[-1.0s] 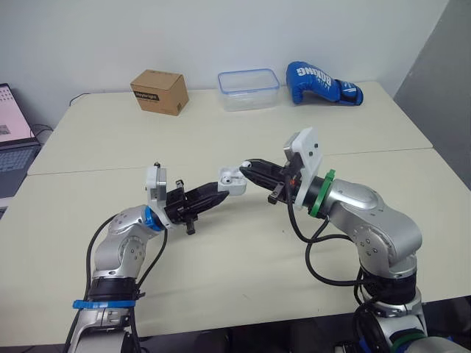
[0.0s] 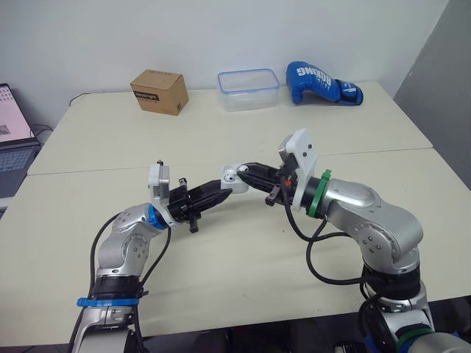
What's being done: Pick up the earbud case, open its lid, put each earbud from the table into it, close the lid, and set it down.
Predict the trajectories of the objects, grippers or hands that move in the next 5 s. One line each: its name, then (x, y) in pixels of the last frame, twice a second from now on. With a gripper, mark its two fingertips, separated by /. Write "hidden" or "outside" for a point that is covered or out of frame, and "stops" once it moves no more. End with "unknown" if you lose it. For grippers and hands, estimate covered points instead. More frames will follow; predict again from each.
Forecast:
white earbud case: (234, 179) (236, 177) (237, 176) (238, 178) (241, 180) (244, 183) (243, 183) (242, 183) (248, 182) (256, 185) (252, 194)
white earbud: (242, 169) (243, 171) (244, 172) (245, 174) (248, 178) (252, 181) hidden hidden hidden hidden hidden
white earbud: (229, 176) (231, 175) (231, 174) (233, 175) (235, 178) (237, 181) hidden hidden hidden hidden hidden
left gripper: (232, 190)/(225, 181) (234, 188)/(227, 180) (234, 188)/(228, 179) (236, 188)/(229, 179) (238, 191)/(231, 181) (240, 193)/(234, 183) (239, 192)/(233, 183) (238, 190)/(232, 181) (245, 187)/(240, 182) (254, 187)/(250, 185) (252, 195)/(248, 191)
right gripper: (236, 173)/(241, 165) (235, 176)/(243, 164) (236, 176)/(249, 158) (241, 168)/(253, 150) (238, 166)/(245, 155) (235, 165)/(237, 161) (238, 166)/(240, 163) (243, 167)/(245, 164) (266, 173)/(268, 170) (296, 182)/(298, 179) (302, 191)/(305, 189)

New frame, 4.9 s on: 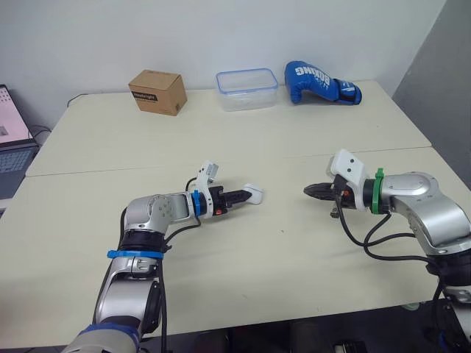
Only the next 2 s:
left gripper: (252, 195)/(248, 191) (253, 193)/(248, 189) (243, 199)/(235, 194) (216, 216)/(200, 210) (189, 233)/(165, 225)
right gripper: (303, 191)/(305, 188) (300, 193)/(302, 190) (297, 200)/(299, 197) (295, 217)/(297, 214) (293, 234)/(295, 231)

